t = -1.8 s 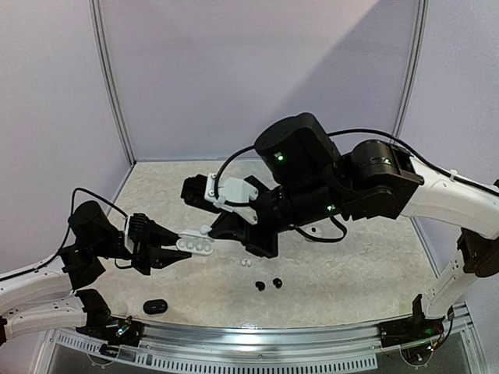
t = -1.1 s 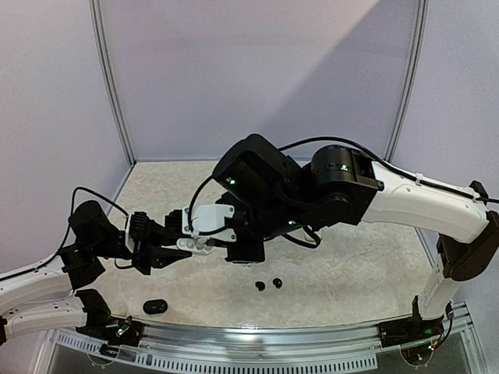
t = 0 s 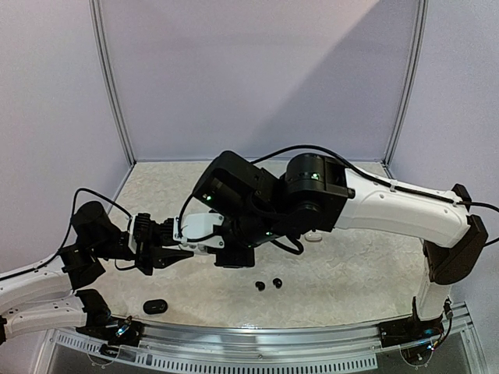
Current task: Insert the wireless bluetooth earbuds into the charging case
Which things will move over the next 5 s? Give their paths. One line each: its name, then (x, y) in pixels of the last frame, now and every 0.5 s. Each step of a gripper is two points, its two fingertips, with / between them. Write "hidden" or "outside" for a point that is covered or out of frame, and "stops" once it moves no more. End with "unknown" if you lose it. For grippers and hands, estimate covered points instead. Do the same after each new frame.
white oval charging case: (196, 243) (196, 242) (197, 235) (193, 223) (187, 215) (185, 214) (185, 213) (185, 213) (185, 216) (186, 220) (185, 225)
white earbud: hidden hidden hidden (200, 224) (194, 215) (192, 215) (192, 214) (192, 214) (192, 217) (193, 222) hidden
white earbud: hidden hidden (246, 263) (246, 263) (246, 263) (246, 263) (247, 264) (248, 268) (247, 245) (246, 204) hidden
robot's left gripper: (193, 242)/(192, 253) (193, 241)/(193, 252) (193, 236)/(193, 246) (188, 224)/(189, 231) (181, 215)/(182, 222) (180, 215)/(181, 222) (180, 215)/(181, 222) (180, 215)/(181, 222) (180, 215)/(181, 222) (181, 220)/(182, 228) (182, 227)/(182, 236)
robot's right gripper: (209, 249)/(209, 245) (210, 250)/(210, 241) (203, 233)/(205, 219) (244, 162)/(258, 154) (242, 243)/(249, 237) (247, 258)/(252, 254) (247, 260)/(252, 256) (247, 265)/(252, 261) (248, 267)/(249, 267) (244, 215)/(245, 214) (178, 189)/(178, 187)

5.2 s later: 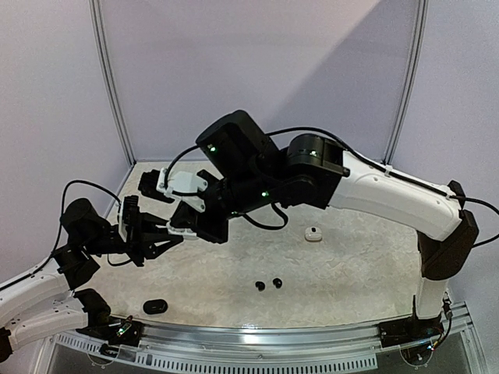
white oval charging case: (184, 227) (185, 228) (186, 228) (187, 228) (188, 228) (187, 226) (189, 218) (196, 194) (201, 198) (196, 222) (196, 223)
robot's left gripper: (182, 227)/(182, 237) (182, 227)/(182, 237) (183, 229)/(183, 239) (183, 230)/(183, 239) (183, 227)/(183, 237) (183, 223)/(184, 233) (183, 220)/(185, 229) (191, 195)/(195, 198) (194, 205)/(199, 202) (189, 225)/(201, 217) (164, 207)/(183, 210)
robot's right gripper: (173, 223)/(174, 222) (177, 227)/(177, 225) (179, 228)/(179, 227) (179, 232)/(179, 223) (171, 225)/(172, 213) (178, 190)/(185, 181) (198, 203)/(205, 194) (283, 197)/(299, 191) (290, 217)/(310, 211) (285, 220)/(308, 215) (271, 207)/(295, 200)

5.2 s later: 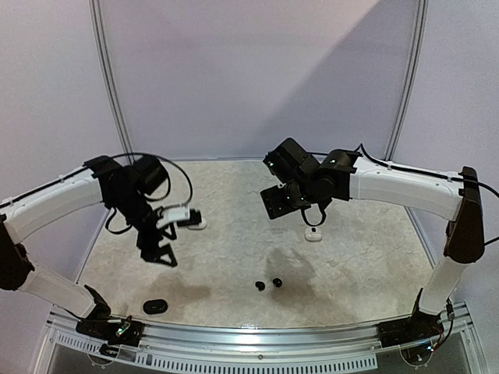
black charging case: (155, 307) (155, 307) (159, 301) (167, 290) (176, 267) (190, 206) (194, 197) (202, 194) (222, 186) (227, 162) (226, 153)
robot's left gripper: (173, 239)/(175, 264) (161, 284)/(148, 311) (163, 285)/(152, 307) (166, 289)/(158, 300) (183, 256)/(179, 269) (193, 196)/(196, 212) (195, 191)/(199, 207) (193, 185)/(200, 208) (192, 192)/(192, 235) (194, 180)/(193, 211) (191, 159)/(202, 192)
robot's right gripper: (266, 205)/(290, 196) (264, 206)/(288, 194) (267, 211)/(292, 199) (270, 214)/(295, 202) (267, 203)/(292, 194) (206, 180)/(223, 178) (191, 200)/(203, 198) (193, 197)/(199, 196) (226, 181)/(230, 178) (229, 173)/(231, 167) (224, 149)/(229, 149)

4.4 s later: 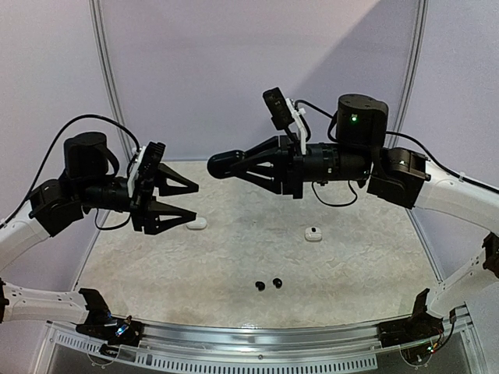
black charging case: (227, 164) (226, 155) (224, 153) (219, 153) (216, 152) (215, 148) (216, 149) (217, 148) (220, 174) (220, 183) (220, 188)
robot's left gripper: (197, 188)/(194, 215) (188, 161)/(201, 198) (181, 146)/(195, 170) (181, 125)/(196, 173) (203, 162)/(200, 185) (209, 156)/(202, 174) (213, 150)/(206, 167) (212, 151)/(209, 159) (213, 175)/(213, 185) (213, 183)/(213, 194) (213, 186)/(212, 197)
robot's right gripper: (233, 169)/(234, 163) (224, 152)/(228, 150) (226, 153)/(231, 155) (224, 156)/(228, 155) (222, 156)/(223, 149) (221, 155)/(222, 147) (221, 155)/(222, 147) (220, 159)/(223, 146) (224, 177)/(232, 152) (220, 198)/(222, 189) (220, 199)/(223, 186)

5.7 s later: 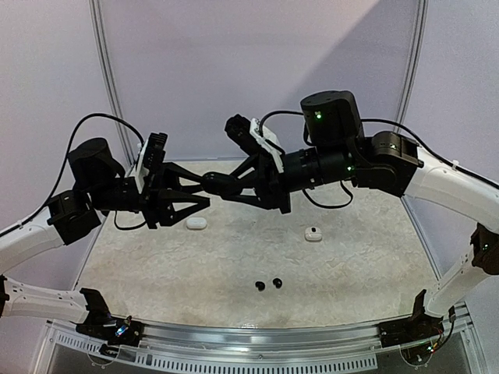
black charging case: (221, 184) (221, 181) (221, 178) (220, 179) (220, 182) (220, 182) (219, 181) (219, 183) (219, 189) (221, 196) (221, 196)
robot's left gripper: (210, 183)/(208, 201) (213, 177)/(211, 189) (216, 178)/(215, 190) (218, 178)/(216, 190) (218, 178)/(216, 192) (218, 181)/(216, 192) (218, 182)/(216, 191) (218, 182)/(216, 192) (217, 189)/(216, 200) (217, 200)/(216, 211) (217, 199)/(216, 209)
robot's right gripper: (222, 194)/(224, 185) (221, 188)/(223, 179) (221, 189)/(223, 179) (220, 192)/(222, 183) (221, 193)/(222, 184) (221, 194)/(222, 184) (220, 192)/(221, 183) (219, 195)/(224, 175) (222, 197)/(228, 177) (224, 194)/(231, 175) (228, 188)/(236, 171)

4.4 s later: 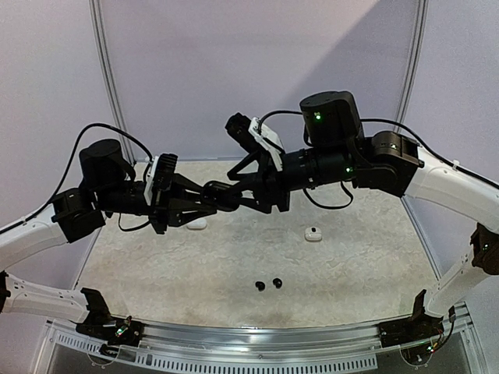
black charging case: (221, 196) (221, 196) (218, 193) (205, 186) (201, 185) (199, 185) (199, 185) (199, 186) (200, 190) (202, 204) (202, 211)
black earbud: (278, 283) (278, 283) (278, 283) (278, 283) (278, 283) (277, 283) (275, 283) (271, 274) (265, 241) (257, 188) hidden
robot's left gripper: (217, 197)/(216, 209) (217, 199)/(216, 210) (214, 196)/(214, 204) (201, 190)/(203, 196) (195, 190)/(197, 196) (195, 190)/(197, 196) (195, 190)/(197, 196) (195, 190)/(197, 196) (196, 193)/(197, 201) (200, 207)/(198, 216) (199, 212)/(196, 223)
robot's right gripper: (223, 196)/(229, 176) (227, 189)/(235, 171) (223, 184)/(231, 166) (251, 170)/(263, 164) (279, 258)/(288, 254) (278, 276)/(287, 273) (274, 279)/(281, 277) (272, 280)/(274, 279) (266, 243)/(267, 242) (240, 180)/(241, 179) (212, 211)/(212, 210)

